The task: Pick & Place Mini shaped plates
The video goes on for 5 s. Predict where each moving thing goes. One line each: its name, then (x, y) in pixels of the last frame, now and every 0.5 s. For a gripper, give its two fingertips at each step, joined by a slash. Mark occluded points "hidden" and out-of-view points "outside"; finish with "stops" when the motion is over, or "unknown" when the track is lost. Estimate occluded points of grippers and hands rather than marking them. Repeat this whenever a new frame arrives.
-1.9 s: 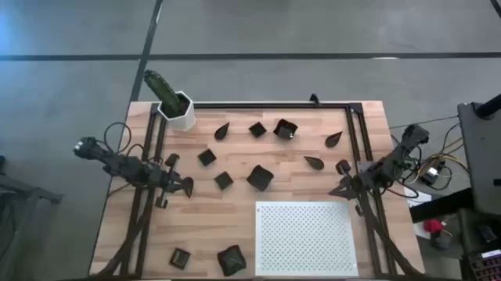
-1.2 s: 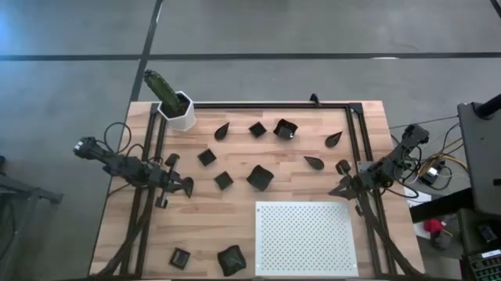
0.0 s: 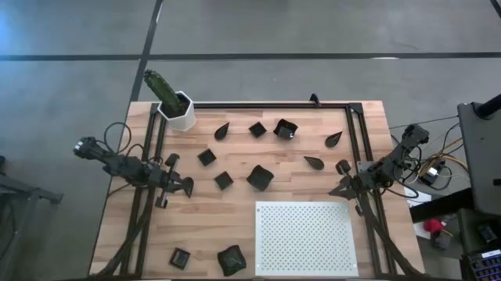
robot's left gripper: (193, 188)/(193, 189) (193, 189)/(193, 189) (193, 188)/(193, 189) (193, 188)/(193, 189) (193, 188)/(193, 188) (194, 183)/(194, 183) (197, 180)/(197, 180) (194, 171)/(195, 172) (195, 162)/(198, 165) (193, 150)/(197, 152) (199, 150)/(203, 152)
robot's right gripper: (329, 194)/(329, 194) (334, 191)/(334, 191) (344, 181)/(344, 181) (344, 182)/(344, 182) (343, 179)/(342, 179) (340, 166)/(339, 166) stops

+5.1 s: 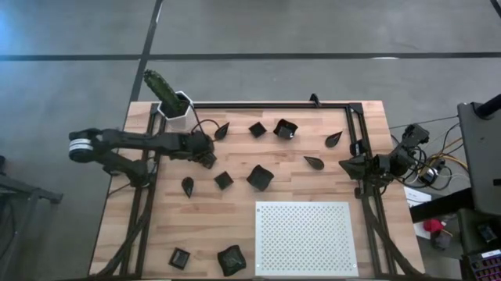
small black square plate: (207, 157) (207, 157) (207, 157) (207, 157) (208, 156) (212, 152) (224, 153) (243, 179) (264, 214) (270, 228) (272, 237)
robot's left gripper: (200, 150)/(203, 153) (199, 151)/(203, 153) (200, 152)/(203, 155) (202, 155)/(205, 157) (203, 156)/(203, 156) (209, 150)/(209, 150) (218, 149)/(218, 149) (237, 175)/(237, 175) (261, 208)/(261, 208) (268, 224)/(268, 224) (266, 229)/(266, 229)
robot's right gripper: (339, 163)/(339, 163) (339, 163)/(339, 163) (339, 163)/(339, 163) (339, 163)/(339, 163) (339, 163)/(339, 163) (339, 163)/(339, 163) (339, 163)/(339, 163) (339, 163)/(339, 163) (338, 166)/(338, 166) (336, 180)/(336, 180) (343, 176)/(343, 176)

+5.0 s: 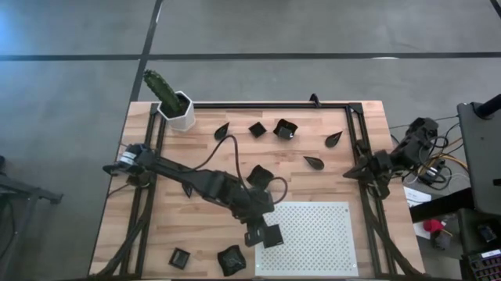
robot's left gripper: (266, 229)/(266, 229) (267, 233)/(267, 233) (268, 234)/(268, 234) (268, 233)/(268, 233) (268, 232)/(268, 233) (268, 229)/(269, 232) (264, 231)/(264, 235) (238, 245)/(238, 249) (224, 251)/(225, 254) stops

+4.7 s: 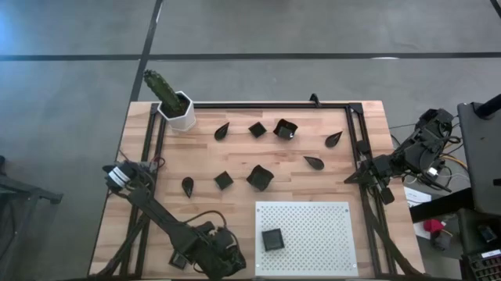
black wavy square bowl: (232, 260) (234, 261) (236, 261) (235, 247) (233, 222) (264, 181) (280, 170) (285, 165) (288, 165) (291, 165) (294, 165)
robot's left gripper: (225, 249)/(227, 252) (227, 251)/(228, 254) (228, 256)/(228, 256) (226, 244)/(226, 244) (223, 215)/(223, 215) (250, 175)/(250, 175) (266, 165)/(266, 165) (271, 161)/(271, 161) (274, 162)/(274, 162) (277, 161)/(277, 161) (279, 163)/(279, 163)
robot's right gripper: (344, 183)/(344, 183) (344, 183)/(344, 183) (344, 183)/(344, 183) (344, 183)/(344, 183) (343, 182)/(343, 182) (339, 165)/(339, 164) (338, 164)/(338, 164) (329, 166)/(329, 165) (317, 173)/(318, 166) (304, 168)/(306, 161) (301, 163)/(303, 156)

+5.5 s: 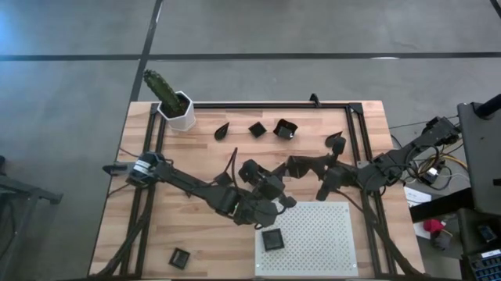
black wavy square bowl: (298, 166) (299, 166) (308, 187) (318, 208) (312, 229) (306, 235) stops
robot's left gripper: (284, 164)/(284, 164) (283, 162)/(286, 165) (276, 172)/(281, 179) (265, 184)/(271, 191) (272, 197)/(276, 205) (276, 204)/(279, 213) (276, 205)/(279, 214) (276, 205)/(279, 214) (269, 202)/(272, 210) (243, 195)/(246, 202) (217, 195)/(222, 200)
robot's right gripper: (302, 159)/(302, 159) (302, 159)/(302, 159) (312, 152)/(312, 152) (316, 194)/(316, 194) (311, 216)/(311, 216) (304, 222)/(304, 222) (304, 222)/(304, 221) (305, 225)/(303, 219) (315, 219)/(311, 210) (329, 207)/(325, 200) (331, 206)/(327, 198)

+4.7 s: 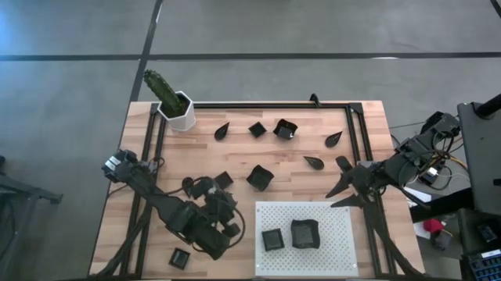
black teardrop dish: (188, 186) (188, 186) (188, 186) (188, 186) (188, 186) (188, 186) (188, 187) (199, 183) (233, 171) (268, 170) (278, 169)
robot's left gripper: (232, 194)/(236, 201) (210, 197)/(215, 201) (188, 199)/(194, 201) (187, 192)/(193, 194) (187, 189)/(193, 191) (189, 185)/(193, 187) (192, 187)/(192, 188) (204, 185)/(204, 185) (237, 176)/(237, 176) (271, 176)/(271, 176) (278, 173)/(278, 173)
robot's right gripper: (331, 206)/(327, 198) (331, 205)/(327, 198) (331, 205)/(327, 198) (330, 205)/(327, 199) (330, 205)/(327, 199) (330, 204)/(327, 199) (330, 205)/(327, 199) (330, 204)/(328, 199) (330, 203)/(328, 199) (321, 180)/(321, 177) (309, 172)/(310, 164)

